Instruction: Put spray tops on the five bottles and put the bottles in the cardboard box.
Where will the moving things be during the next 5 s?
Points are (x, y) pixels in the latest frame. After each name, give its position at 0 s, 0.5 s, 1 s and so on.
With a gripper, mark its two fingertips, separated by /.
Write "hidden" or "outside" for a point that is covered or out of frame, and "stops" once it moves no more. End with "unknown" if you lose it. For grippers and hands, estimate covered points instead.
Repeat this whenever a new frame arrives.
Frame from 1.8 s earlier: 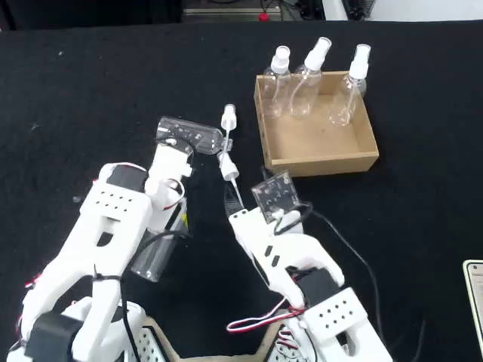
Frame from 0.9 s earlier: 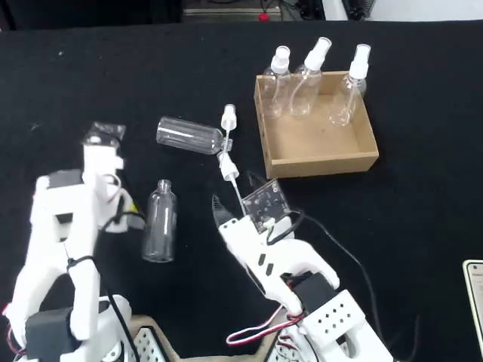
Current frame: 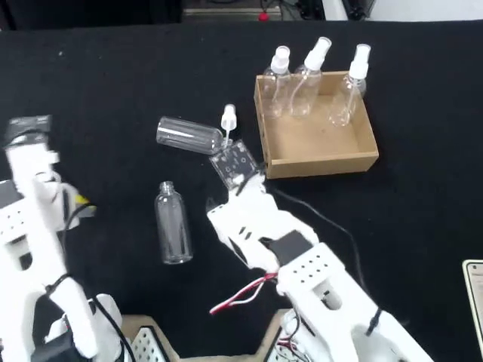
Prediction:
clear plastic bottle: (173, 223) (162, 225) (162, 225) (160, 229) (155, 232) (150, 226) (148, 219) (154, 210) (170, 206) (211, 213) (278, 222)
left gripper: (90, 210)/(96, 207) (94, 213)/(99, 209) (96, 218)/(102, 214) (98, 221)/(103, 217) (99, 222)/(104, 219) (100, 225)/(106, 221) (105, 227)/(110, 223) (115, 232)/(122, 229) (139, 242)/(145, 239) stops
right gripper: (208, 198)/(242, 176) (186, 201)/(220, 180) (166, 201)/(200, 181) (154, 207)/(189, 189) (152, 216)/(185, 200) (138, 211)/(174, 208) (125, 204)/(166, 217) (136, 202)/(168, 214) (154, 198)/(185, 208) (193, 207)/(226, 206) (261, 223)/(290, 206)

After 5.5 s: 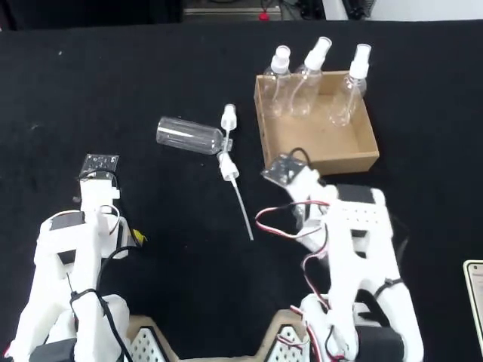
clear plastic bottle: (321, 230) (331, 236) (340, 236) (372, 241) (403, 247) (427, 247) (428, 243) (425, 242) (427, 241) (425, 235) (433, 234)
right gripper: (305, 235)/(332, 214) (314, 243)/(338, 219) (321, 244)/(346, 220) (354, 245)/(382, 227) (386, 245)/(417, 234) (409, 243)/(442, 236) (406, 237)/(441, 233) (404, 237)/(438, 231) (406, 236)/(440, 233) (405, 232)/(439, 237) (414, 230)/(448, 238)

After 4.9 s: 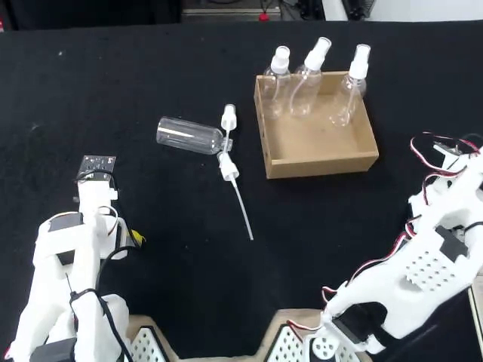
clear plastic bottle: (434, 234) (431, 233) (438, 229) (433, 227) (427, 224) (426, 223) (427, 224) (435, 224) (437, 233) (431, 248) (426, 260)
left gripper: (140, 244)/(146, 241) (140, 244)/(146, 241) (140, 244)/(146, 241) (140, 244)/(146, 241) (140, 244)/(146, 241) (140, 244)/(146, 241) (140, 244)/(146, 241) (140, 244)/(146, 241) (158, 226)/(172, 224) (188, 195)/(217, 195) (213, 168)/(252, 170)
right gripper: (415, 230)/(448, 238) (411, 230)/(445, 238) (421, 220)/(454, 229) (414, 218)/(447, 226) (407, 215)/(441, 223) (406, 215)/(440, 224) (408, 218)/(442, 227) (418, 215)/(451, 226) (421, 219)/(454, 229) (416, 230)/(450, 238) (412, 239)/(446, 246)

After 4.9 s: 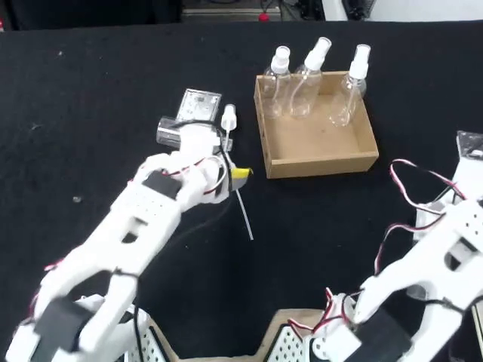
clear plastic bottle: (426, 259) (424, 262) (423, 263) (421, 265) (420, 266) (420, 266) (420, 266) (420, 266) (417, 263) stops
white spray top with tube: (227, 134) (227, 134) (227, 134) (227, 134) hidden hidden hidden hidden hidden (111, 209) (111, 209)
left gripper: (213, 170)/(252, 171) (216, 161)/(254, 164) (215, 159)/(243, 164) (215, 159)/(238, 164) (219, 159)/(234, 162) (213, 162)/(220, 164) (192, 166)/(198, 169) (171, 170)/(177, 173) (122, 209)/(128, 212) (87, 238)/(103, 246) (92, 227)/(119, 236)
right gripper: (413, 239)/(447, 245) (411, 241)/(445, 247) (409, 242)/(443, 248) (407, 244)/(441, 250) (405, 246)/(439, 251) (405, 246)/(439, 251) (405, 246)/(439, 251) (405, 246)/(439, 251) (403, 243)/(437, 248) stops

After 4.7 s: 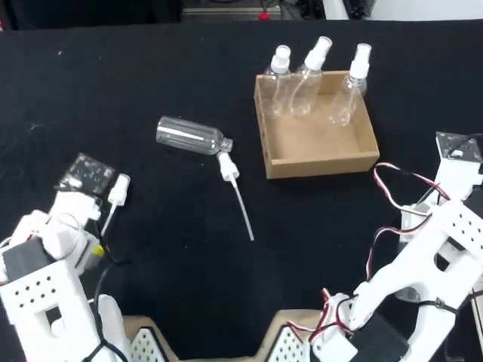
white spray top with tube: (111, 209) (112, 209) (112, 209) (112, 209) (111, 208) (109, 206) (108, 205) (108, 205) (107, 206) (103, 205) (100, 204)
left gripper: (82, 241)/(103, 253) (100, 217)/(129, 225) (107, 199)/(134, 203) (111, 190)/(136, 192) (111, 191)/(135, 194) (109, 190)/(132, 193) (109, 190)/(135, 195) (108, 191)/(134, 198) (106, 192)/(130, 200) (102, 188)/(122, 193) (97, 182)/(113, 184)

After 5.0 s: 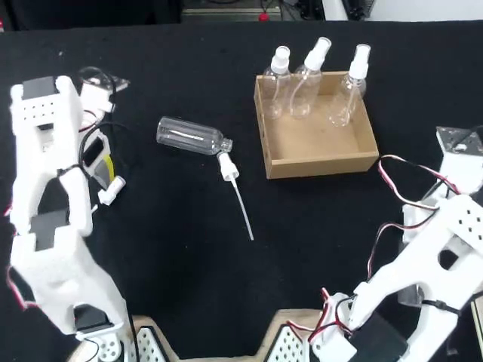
clear plastic bottle: (416, 262) (412, 260) (412, 260) (407, 246) (401, 233) (304, 207) (218, 203) (202, 203) stops
white spray top with tube: (100, 204) (100, 204) (102, 202) (97, 200) (93, 199) (105, 194) (115, 185) (106, 143) (116, 131) (143, 139) (156, 142)
left gripper: (97, 182)/(113, 184) (103, 195)/(128, 207) (105, 190)/(125, 200) (108, 183)/(125, 191) (112, 176)/(125, 183) (116, 165)/(130, 167) (116, 160)/(131, 158) (99, 124)/(117, 118) (105, 115)/(126, 108) (128, 126)/(153, 119) (141, 129)/(168, 123)
right gripper: (402, 239)/(435, 244) (397, 237)/(432, 241) (397, 237)/(432, 241) (389, 224)/(424, 225) (381, 211)/(417, 210) (283, 193)/(319, 181) (201, 201)/(232, 180) (183, 201)/(215, 179) stops

